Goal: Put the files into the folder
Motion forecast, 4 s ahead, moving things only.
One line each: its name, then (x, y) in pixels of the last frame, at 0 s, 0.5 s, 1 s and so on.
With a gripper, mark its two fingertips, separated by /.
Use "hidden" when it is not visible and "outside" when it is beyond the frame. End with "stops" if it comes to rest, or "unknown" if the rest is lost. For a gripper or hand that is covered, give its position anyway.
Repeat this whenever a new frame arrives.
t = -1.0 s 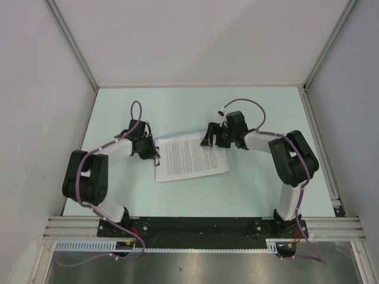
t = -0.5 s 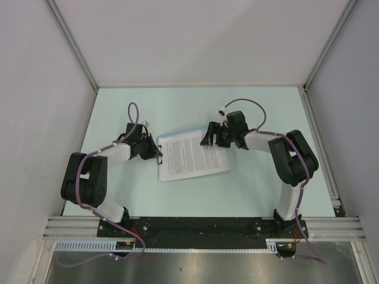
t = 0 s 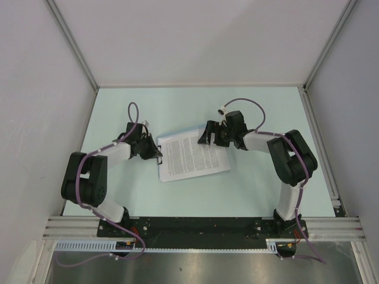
white printed paper sheets: (192, 154) (193, 156) (194, 157) (193, 158) (193, 159) (193, 160) (193, 157) (190, 136) (190, 136)
light blue clipboard folder: (192, 153) (193, 154) (193, 155) (192, 156) (191, 156) (191, 157) (191, 154) (191, 134) (191, 134)
robot's left gripper: (161, 155)/(161, 155) (161, 156)/(161, 156) (161, 156)/(161, 156) (150, 157)/(167, 153) (146, 154)/(163, 152) (126, 152)/(145, 147) (127, 159)/(145, 152) (130, 155)/(147, 149) (136, 146)/(152, 142)
robot's right gripper: (198, 143)/(212, 144) (204, 150)/(219, 150) (203, 155)/(219, 155) (210, 152)/(225, 153) (209, 165)/(226, 161) (181, 193)/(192, 189) (164, 185)/(174, 181) (156, 126)/(170, 124) (193, 135)/(213, 129)

